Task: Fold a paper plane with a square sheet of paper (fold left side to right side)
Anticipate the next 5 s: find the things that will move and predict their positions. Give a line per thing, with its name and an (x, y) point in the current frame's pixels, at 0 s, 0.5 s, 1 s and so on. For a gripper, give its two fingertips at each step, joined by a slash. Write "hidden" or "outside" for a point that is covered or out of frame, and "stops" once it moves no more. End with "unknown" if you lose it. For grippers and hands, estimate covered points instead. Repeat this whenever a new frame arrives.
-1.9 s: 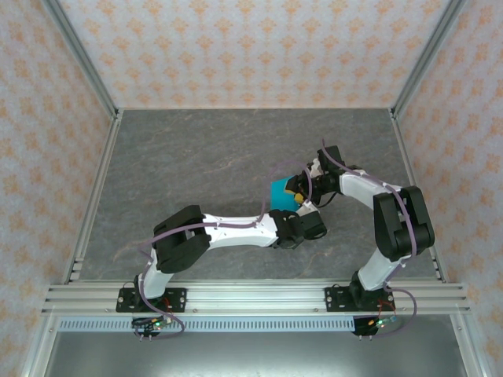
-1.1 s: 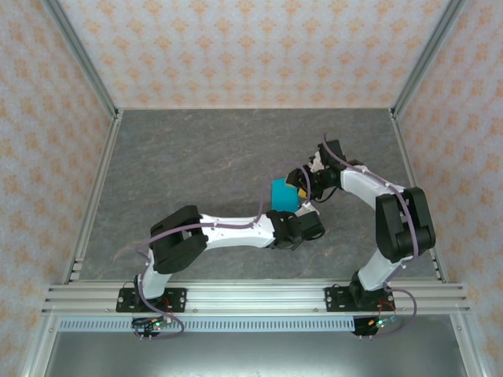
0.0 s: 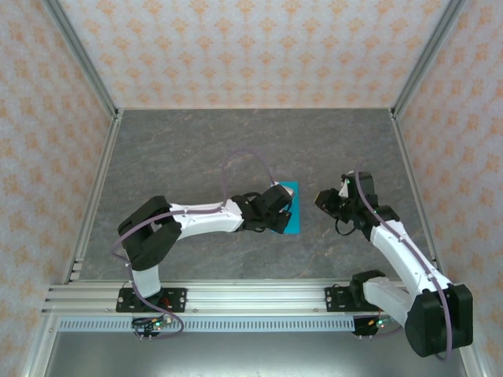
robot's left gripper: (283, 218)/(283, 218) (280, 215)/(280, 215) (275, 215)/(275, 215) (275, 209)/(275, 209) (273, 212)/(273, 212) stops
robot's right gripper: (318, 199)/(322, 202) (297, 219)/(298, 219) (294, 225)/(295, 225) stops

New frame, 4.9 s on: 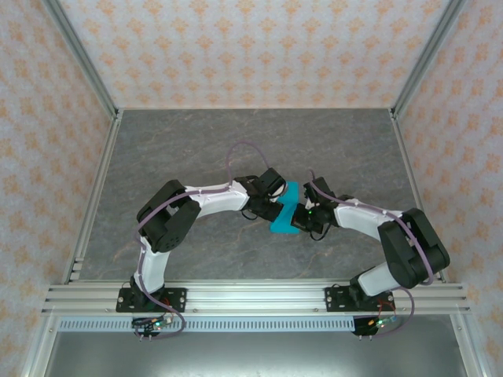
robot's left gripper: (273, 214)/(273, 214) (273, 214)/(273, 214) (273, 214)/(273, 214) (273, 214)/(273, 214) (273, 214)/(273, 214) (273, 212)/(274, 213) (272, 207)/(274, 208) (282, 221)/(284, 221) (279, 228)/(281, 228) (278, 229)/(279, 229) (275, 231)/(275, 231)
robot's right gripper: (294, 224)/(294, 225) (291, 204)/(291, 205) (284, 205)/(284, 205) (284, 210)/(284, 210) stops

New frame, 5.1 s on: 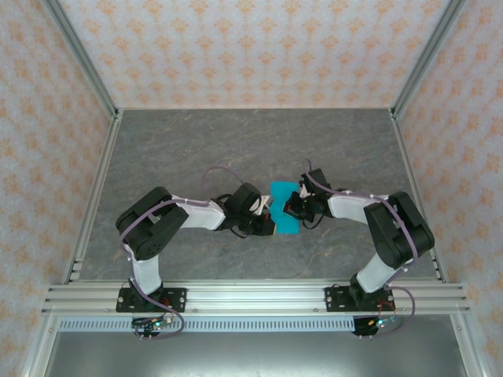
robot's right gripper: (286, 211)/(286, 212) (286, 211)/(286, 212) (286, 211)/(287, 212) (285, 218)/(286, 218) (279, 220)/(279, 220) (281, 221)/(281, 221) (283, 218)/(283, 219) (290, 212)/(290, 212) (296, 209)/(296, 209) (306, 202)/(306, 203) (290, 205)/(290, 206)

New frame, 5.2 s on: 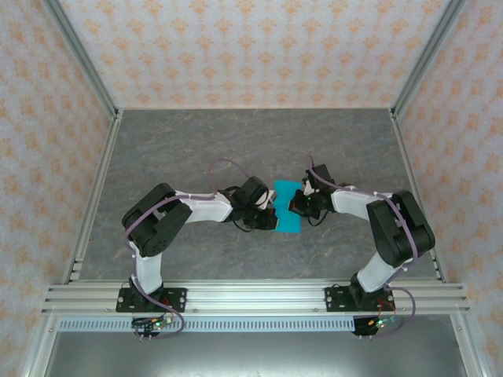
blue paper sheet: (287, 206) (287, 206) (287, 206) (287, 207) (287, 207) (287, 207) (287, 207) (287, 207) (287, 206) (287, 195) (287, 148)
robot's left gripper: (275, 226)/(275, 226) (282, 220)/(282, 220) (281, 222)/(281, 222) (274, 227)/(274, 227) (261, 232)/(261, 232) (266, 208)/(272, 207) (275, 208)/(282, 207) (276, 206)/(276, 206) (275, 205)/(276, 205) (244, 190)/(257, 187) (235, 162)/(245, 153)
robot's right gripper: (290, 210)/(291, 210) (291, 210)/(291, 210) (291, 210)/(291, 210) (291, 211)/(291, 211) (290, 206)/(294, 208) (299, 202)/(312, 210) (296, 203)/(309, 211) (293, 202)/(306, 211) (286, 204)/(293, 209) (292, 195)/(292, 195) (290, 148)/(290, 149)

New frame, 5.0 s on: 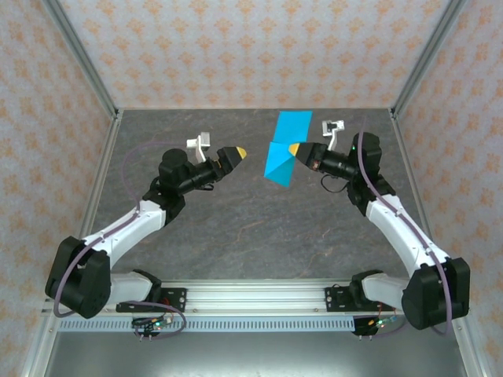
blue paper sheet: (287, 148) (282, 146) (277, 143) (270, 153) (258, 178) (251, 201) (256, 207) (259, 211) stops
robot's left gripper: (235, 162)/(245, 153) (257, 157)/(261, 153) (262, 154)/(263, 154) (259, 165)/(259, 165) (251, 195)/(251, 195) (249, 209)/(249, 209) (262, 219)/(266, 222) (271, 213)/(285, 221) (234, 204)/(248, 203) (238, 209)/(251, 205) (240, 209)/(253, 206)
robot's right gripper: (290, 149)/(291, 149) (276, 146)/(276, 146) (276, 143)/(276, 143) (287, 153)/(296, 155) (347, 171)/(373, 180) (364, 178)/(394, 189) (366, 180)/(396, 191) (353, 183)/(383, 191) (309, 190)/(331, 194) (271, 190)/(276, 192) (268, 191)/(272, 192)

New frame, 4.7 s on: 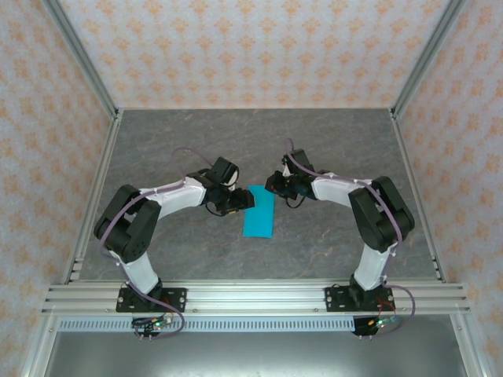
robot's left gripper: (238, 210)/(252, 206) (241, 211)/(254, 207) (242, 215)/(254, 211) (245, 216)/(253, 213) (246, 217)/(249, 216) (246, 215)/(247, 215) (248, 214)/(248, 214) (251, 212)/(251, 212) (251, 212)/(251, 212) (251, 212)/(251, 212) (240, 205)/(247, 201)
robot's right gripper: (267, 187)/(271, 189) (269, 192)/(273, 193) (269, 192)/(272, 193) (269, 192)/(272, 193) (269, 192)/(273, 193) (267, 191)/(273, 192) (269, 201)/(286, 198) (256, 248)/(271, 231) (249, 235)/(258, 223) (254, 226)/(254, 226) (257, 229)/(257, 228)

